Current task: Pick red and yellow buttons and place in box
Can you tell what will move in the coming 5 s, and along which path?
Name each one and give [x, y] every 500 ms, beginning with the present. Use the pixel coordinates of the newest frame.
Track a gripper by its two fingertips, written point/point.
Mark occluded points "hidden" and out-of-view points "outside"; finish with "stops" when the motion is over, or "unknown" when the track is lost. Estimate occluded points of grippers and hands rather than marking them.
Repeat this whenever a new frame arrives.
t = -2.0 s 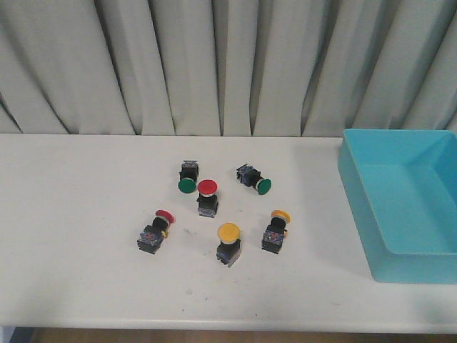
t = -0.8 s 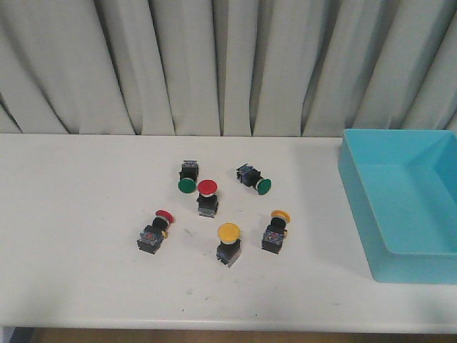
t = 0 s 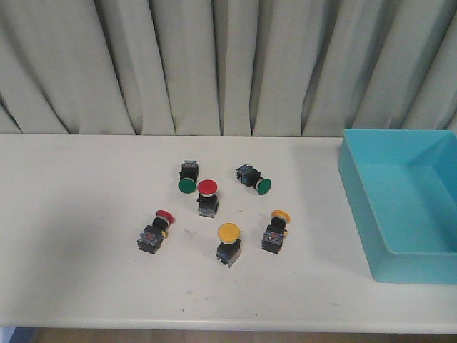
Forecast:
red push button: [208, 199] [208, 199] [208, 199] [208, 199] [208, 199] [208, 199] [207, 199] [214, 178] [240, 150] [274, 162] [293, 163]
robot's left gripper: outside outside [75, 47]/[113, 51] [144, 83]/[179, 90] [193, 147]/[221, 154] [198, 177]/[223, 184] [198, 190]/[223, 197] [203, 189]/[217, 193] [247, 115]/[262, 118] [272, 139]/[286, 145] [300, 151]/[316, 158]
robot's right gripper: outside outside [437, 91]/outside [427, 118]/outside [388, 158]/[426, 155] [382, 162]/[419, 160] [381, 162]/[418, 160] [358, 171]/[393, 162] [289, 203]/[316, 179] [281, 192]/[309, 165] [283, 181]/[304, 162]

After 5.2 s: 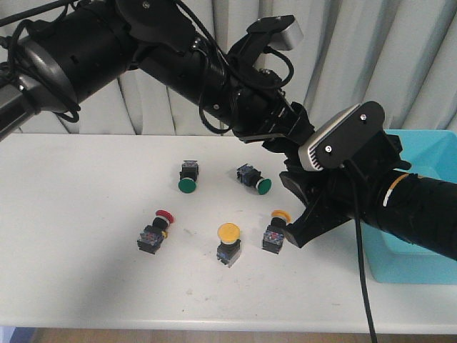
red push button: [297, 161] hidden [411, 96] [405, 117] [394, 152] [383, 187] [379, 201] stops
robot's left gripper: [304, 148]/[321, 155] [288, 148]/[310, 166] [250, 111]/[276, 138] [190, 81]/[209, 97] [190, 82]/[208, 98] [189, 83]/[207, 99] [184, 77]/[205, 96] [215, 97]/[246, 118] [235, 175]/[260, 195] [227, 215]/[250, 234] [221, 227]/[244, 246]
robot's right gripper: [286, 178]/[300, 165] [287, 188]/[301, 175] [337, 153]/[354, 145] [401, 139]/[417, 140] [375, 200]/[387, 200] [371, 188]/[399, 187] [409, 55]/[450, 49] [454, 106]/outside [415, 156]/outside [399, 180]/[448, 164] [390, 180]/[437, 164]

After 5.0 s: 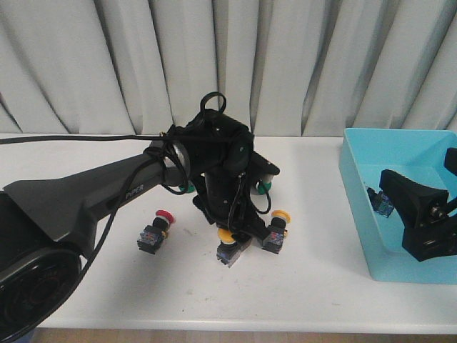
yellow push button: [228, 244] [228, 244] [229, 241] [238, 211] [272, 144] [297, 154] [312, 151] [326, 141] [393, 90] [414, 128] [410, 192]
robot's left gripper: [221, 226]/[244, 246] [220, 234]/[242, 254] [223, 239]/[236, 250] [232, 205]/[246, 216] [256, 130]/[275, 139] [286, 151]/[307, 158] [300, 156]/[321, 162] [291, 167]/[318, 186] [246, 127]/[272, 151] [216, 103]/[238, 121] [213, 107]/[235, 124]
robot's right gripper: [390, 180]/[437, 164] [390, 180]/[437, 164] [390, 180]/[437, 164] [369, 189]/[413, 171] [305, 198]/[338, 168] [298, 185]/[331, 153] [304, 178]/[323, 160] [303, 178]/[322, 160] [380, 112]/[404, 105] [406, 170]/[424, 170] [403, 212]/[420, 212]

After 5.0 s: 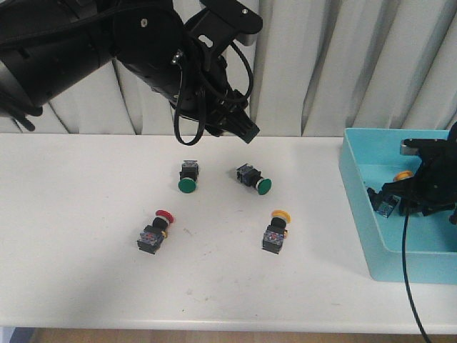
yellow push button: [410, 191] [410, 202] stops
robot's left gripper: [213, 107]/[235, 124] [213, 107]/[235, 125] [215, 105]/[235, 121] [224, 89]/[224, 89] [224, 84]/[224, 84] [184, 71]/[184, 71] outside outside outside outside outside
robot's right gripper: [403, 211]/[420, 212] [403, 196]/[432, 196] [456, 26]/outside outside outside stops

